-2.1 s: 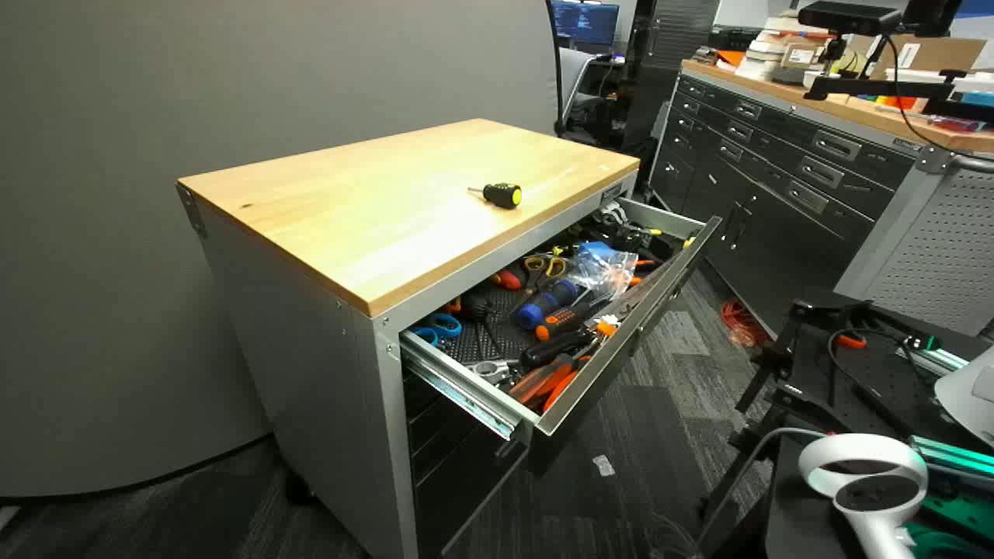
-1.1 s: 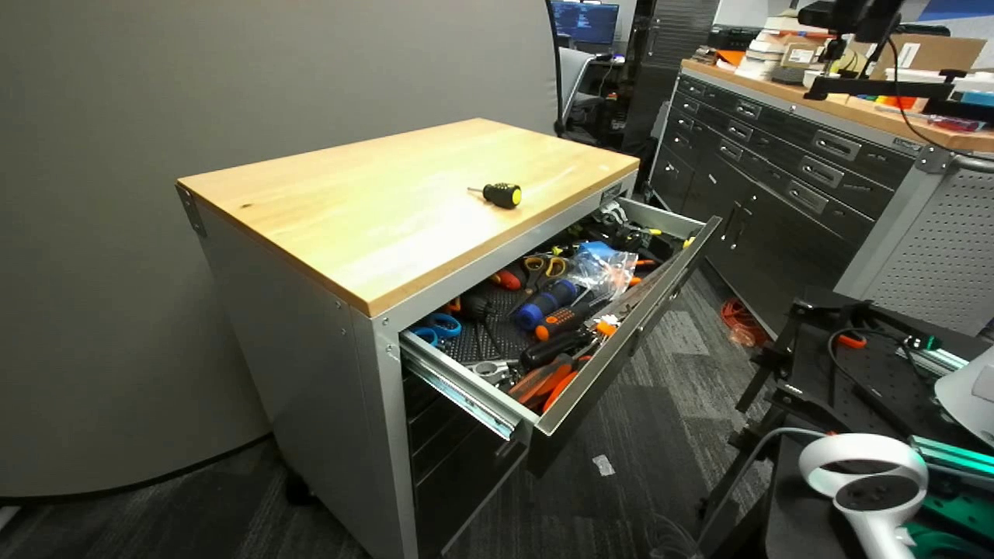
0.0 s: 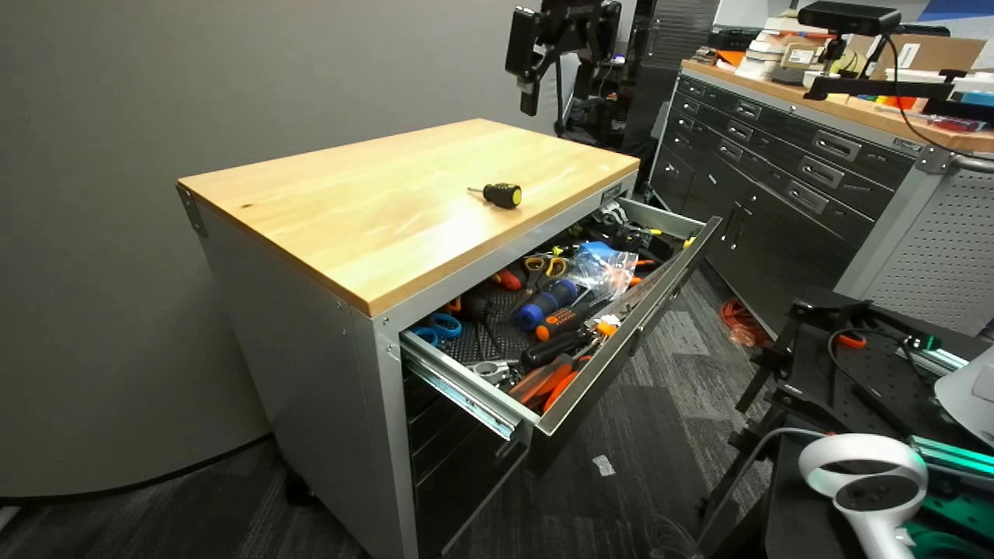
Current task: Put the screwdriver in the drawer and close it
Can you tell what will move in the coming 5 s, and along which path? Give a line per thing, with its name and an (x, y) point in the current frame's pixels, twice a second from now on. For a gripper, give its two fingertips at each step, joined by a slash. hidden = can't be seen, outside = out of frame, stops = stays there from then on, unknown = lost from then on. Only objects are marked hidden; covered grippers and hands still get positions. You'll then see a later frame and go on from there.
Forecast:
stubby black and yellow screwdriver: (499, 196) (499, 196) (499, 196) (499, 196) (499, 196) (506, 194) (554, 196) (582, 259) (567, 291) stops
gripper: (577, 98)/(530, 113) (557, 101)/(506, 114) (550, 121)/(499, 133) (528, 156)/(479, 170) (527, 177)/(485, 194) (514, 194)/(495, 201) (562, 198)/(543, 206) (599, 228)/(576, 239) (644, 256)/(600, 283) (715, 265)/(689, 296) (696, 298)/(687, 309)

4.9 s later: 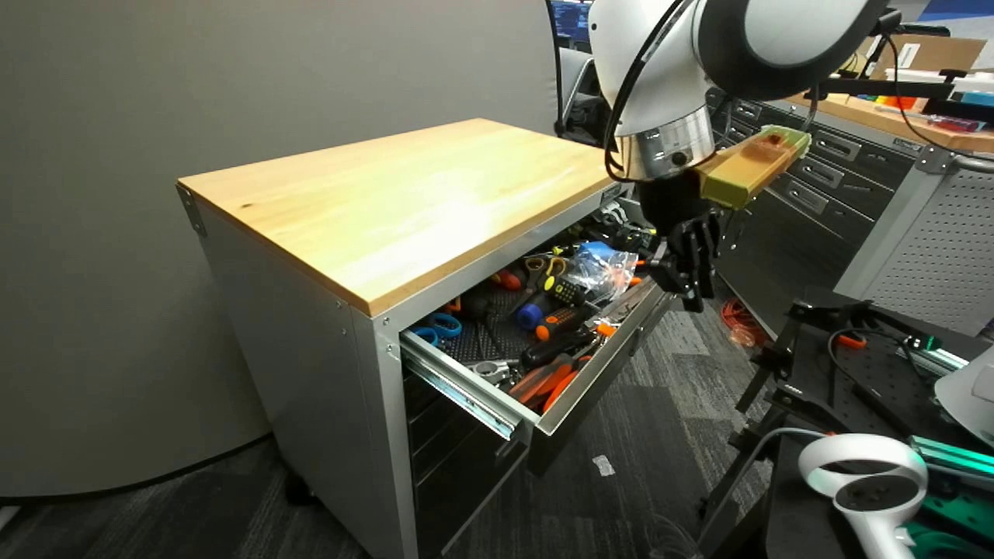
stubby black and yellow screwdriver: (567, 290) (567, 290) (567, 290) (550, 283) (532, 273) (525, 270) hidden hidden (534, 270) stops
black metal tool drawer: (556, 315) (556, 315) (556, 315) (539, 308) (515, 296) (505, 290) stops
gripper: (705, 295)/(693, 309) (665, 304)/(663, 305) (672, 318)/(670, 320) (635, 313)/(632, 316) (589, 293)/(587, 296) (551, 272)/(549, 274) (517, 264)/(514, 267) (535, 278)/(532, 280) (545, 261)/(532, 268) (598, 185)/(557, 207) (647, 274)/(615, 303)

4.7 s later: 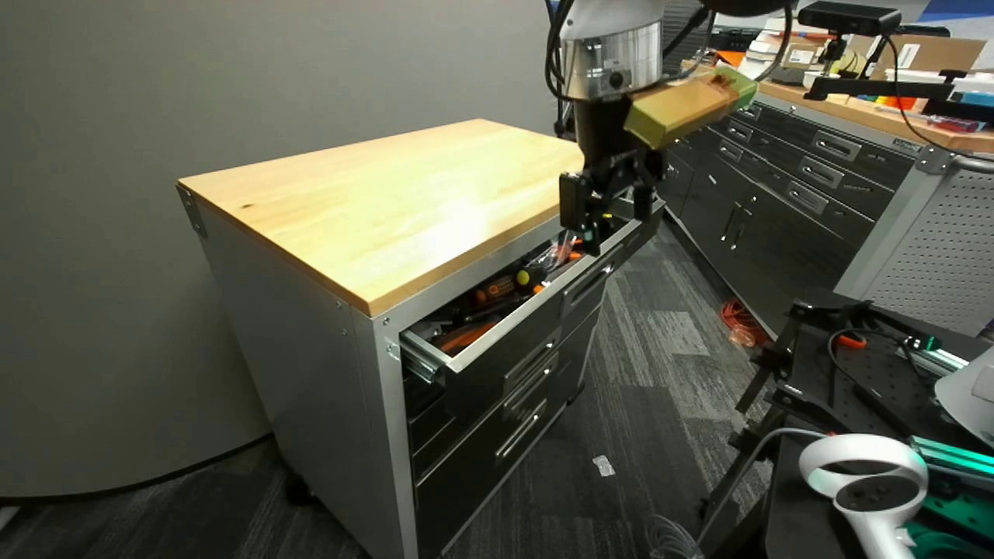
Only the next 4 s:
black metal tool drawer: (506, 290) (505, 290) (504, 289) (496, 285) (485, 278) (480, 275) stops
gripper: (639, 220)/(593, 252) (619, 305)/(599, 324) (560, 318)/(559, 319) (536, 317)/(535, 318) (509, 316)/(508, 318) (498, 311)/(496, 313) (521, 303)/(507, 317) (579, 274)/(544, 306) (592, 223)/(550, 248)

